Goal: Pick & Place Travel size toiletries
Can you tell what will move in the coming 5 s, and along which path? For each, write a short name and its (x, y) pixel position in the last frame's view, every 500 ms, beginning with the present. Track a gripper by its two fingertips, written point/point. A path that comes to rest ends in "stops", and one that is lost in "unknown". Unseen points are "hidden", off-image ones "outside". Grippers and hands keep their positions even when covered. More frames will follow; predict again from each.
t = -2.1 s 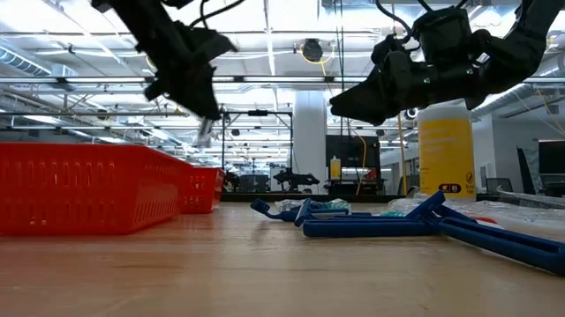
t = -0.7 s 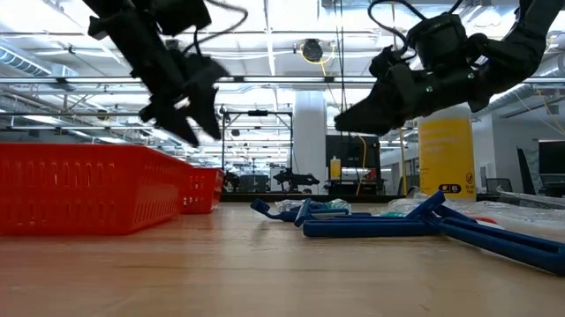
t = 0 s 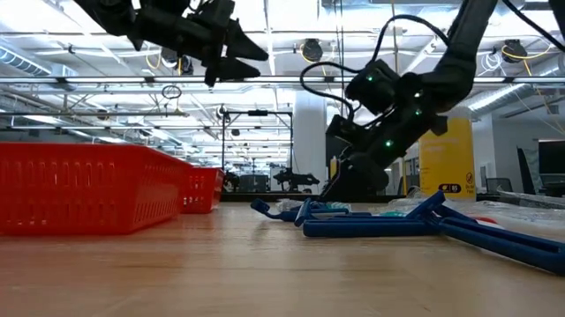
small plastic-wrapped toiletry: (337, 205) (346, 206) (334, 175) (323, 144) (311, 114) (314, 61) (314, 51) (313, 46) (311, 56) (280, 89) (212, 143)
robot's left gripper: (262, 73)/(269, 58) (259, 81)/(265, 69) (256, 87)/(263, 75) (256, 88)/(262, 76) (259, 82)/(265, 71) (296, 52)/(302, 40) (309, 46)/(313, 32) (318, 31)/(321, 14) (320, 30)/(320, 29) (281, 65)/(282, 64) (218, 135)/(220, 134)
robot's right gripper: (327, 208)/(327, 203) (359, 210)/(356, 208) (357, 208)/(354, 207) (355, 212)/(354, 211) (319, 118)/(320, 118) (320, 70)/(320, 72) (321, 55)/(321, 57) (318, 51)/(317, 54) (318, 51)/(317, 54) (316, 92)/(320, 100) (317, 99)/(321, 107)

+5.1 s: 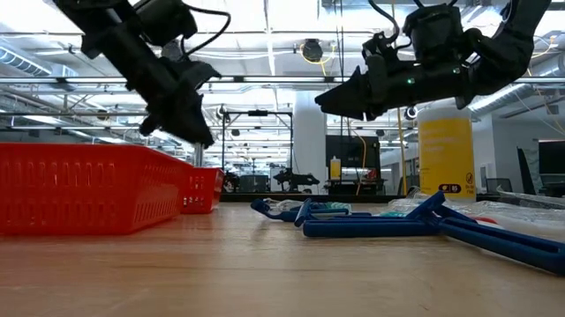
small plastic-wrapped toiletry: (298, 205) (298, 205) (298, 205) (299, 205) (301, 205) (312, 203) (310, 117) (311, 63) (312, 27) (312, 28) (312, 31)
robot's left gripper: (211, 145)/(213, 144) (196, 160)/(207, 152) (226, 118)/(240, 101) (257, 57)/(265, 44) (255, 67)/(262, 57) (254, 68)/(262, 58) (254, 68)/(262, 57) (263, 51)/(266, 38) (288, 27)/(292, 12) (325, 22)/(329, 4) (328, 24)/(333, 7)
robot's right gripper: (317, 100)/(321, 108) (319, 107)/(322, 115) (329, 155)/(326, 159) (319, 213)/(315, 210) (334, 219)/(331, 217) (330, 203)/(329, 202) (322, 115)/(322, 115) (320, 68)/(320, 68) (322, 30)/(322, 30) (321, 31)/(321, 31) (321, 35)/(321, 35)

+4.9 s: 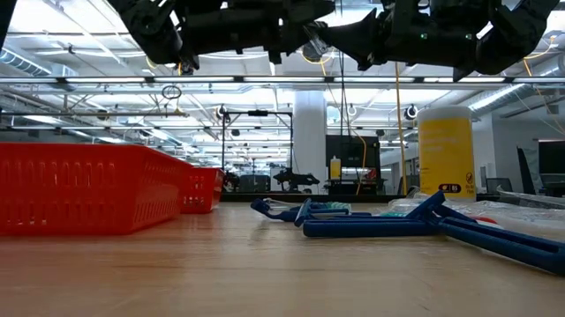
small plastic-wrapped toiletry: (312, 31) (312, 30) (303, 35) (279, 54) (234, 119) (200, 142) (188, 156) hidden hidden hidden hidden
small dark plastic-wrapped toiletry: (282, 207) (282, 207) (282, 207) (282, 207) (282, 207) (282, 207) (282, 207) (282, 207) (282, 207) (282, 207) (287, 196)
robot's left gripper: (329, 23)/(334, 6) (318, 20)/(321, 3) (319, 16)/(320, 14) (293, 38)/(294, 36) (246, 111)/(247, 110) (215, 130)/(217, 128) (196, 152)/(203, 146) (198, 140)/(213, 125) (218, 81)/(228, 64) (216, 89)/(226, 74) (216, 90)/(226, 76)
robot's right gripper: (321, 35)/(321, 35) (321, 33)/(321, 33) (321, 35)/(321, 35) (324, 83)/(323, 89) (326, 91)/(324, 97) (328, 97)/(326, 102) (327, 98)/(326, 104) (312, 135)/(313, 137) (289, 199)/(287, 197) (316, 224)/(314, 222) (315, 223)/(315, 223)

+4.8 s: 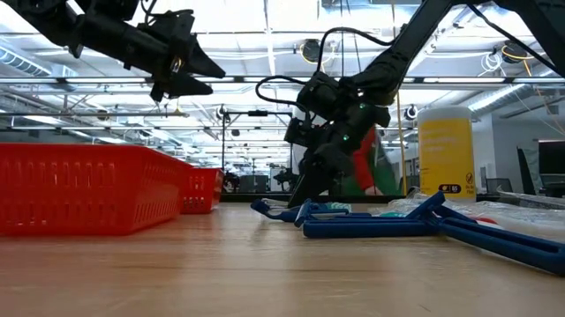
small dark plastic-wrapped toiletry: (282, 207) (294, 179) (303, 116) (309, 75) (309, 68) (310, 70) (310, 70) (293, 76) (253, 89) (214, 108) (186, 142)
robot's left gripper: (216, 90)/(226, 75) (216, 90)/(226, 76) (219, 88)/(229, 74) (261, 86)/(269, 72) (308, 62)/(315, 48) (310, 58)/(318, 46) (312, 58)/(315, 54) (310, 60)/(311, 58) (272, 58)/(273, 56) (220, 94)/(221, 92) (192, 140)/(195, 137)
robot's right gripper: (319, 226)/(318, 226) (305, 184)/(305, 184) (311, 113)/(310, 114) (311, 78)/(311, 79) (311, 71)/(311, 72) (311, 72)/(310, 74) (311, 71)/(310, 72) (312, 79)/(310, 88) (316, 98)/(314, 110) (322, 100)/(319, 110) (325, 103)/(322, 112)

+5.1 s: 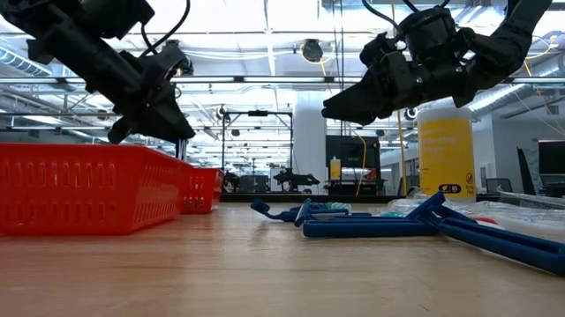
wrapped white and teal toothbrush: (456, 209) (456, 209) (456, 209) (456, 209) (456, 209) (448, 195) (396, 129) (344, 62) (327, 50) (322, 51) (322, 46)
robot's left gripper: (191, 141)/(195, 137) (189, 143)/(198, 134) (223, 91)/(228, 79) (225, 81)/(232, 73) (226, 83)/(232, 73) (226, 81)/(232, 73) (226, 81)/(232, 73) (231, 79)/(236, 71) (291, 44)/(294, 32) (320, 36)/(324, 25) (314, 44)/(321, 39)
robot's right gripper: (325, 103)/(322, 112) (325, 102)/(322, 112) (334, 110)/(330, 120) (422, 157)/(420, 160) (462, 210)/(467, 206) (482, 226)/(483, 222) (416, 160)/(416, 159) (336, 70)/(336, 70) (320, 69)/(320, 70) (321, 66)/(321, 66) (320, 60)/(320, 61)

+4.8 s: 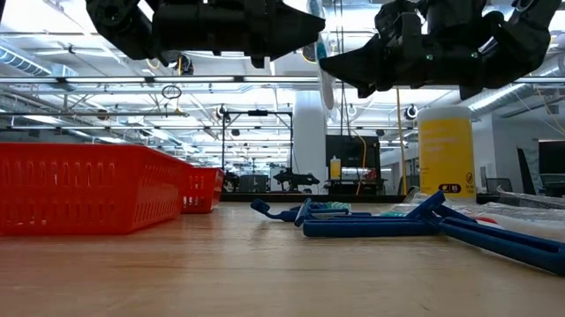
wrapped white and teal toothbrush: (321, 49) (323, 41) (324, 34) (323, 34) (323, 35) (322, 37) (322, 37) (275, 26) (123, 27) (18, 89) (14, 145)
robot's left gripper: (319, 38)/(323, 29) (313, 43)/(320, 37) (319, 35)/(325, 24) (324, 29)/(329, 16) (338, 43)/(345, 31) (333, 39)/(340, 30) (332, 36)/(336, 30) (309, 20)/(309, 19) (141, 32)/(141, 31) (29, 119)/(31, 118) outside/(2, 143)
robot's right gripper: (321, 61)/(321, 62) (320, 58)/(320, 58) (321, 49)/(320, 50) (321, 49)/(320, 50) (321, 50)/(320, 51) (320, 52)/(320, 53) (321, 51)/(320, 52) (321, 61)/(320, 68) (324, 59)/(321, 70) (325, 61)/(321, 72) (325, 65)/(322, 75)

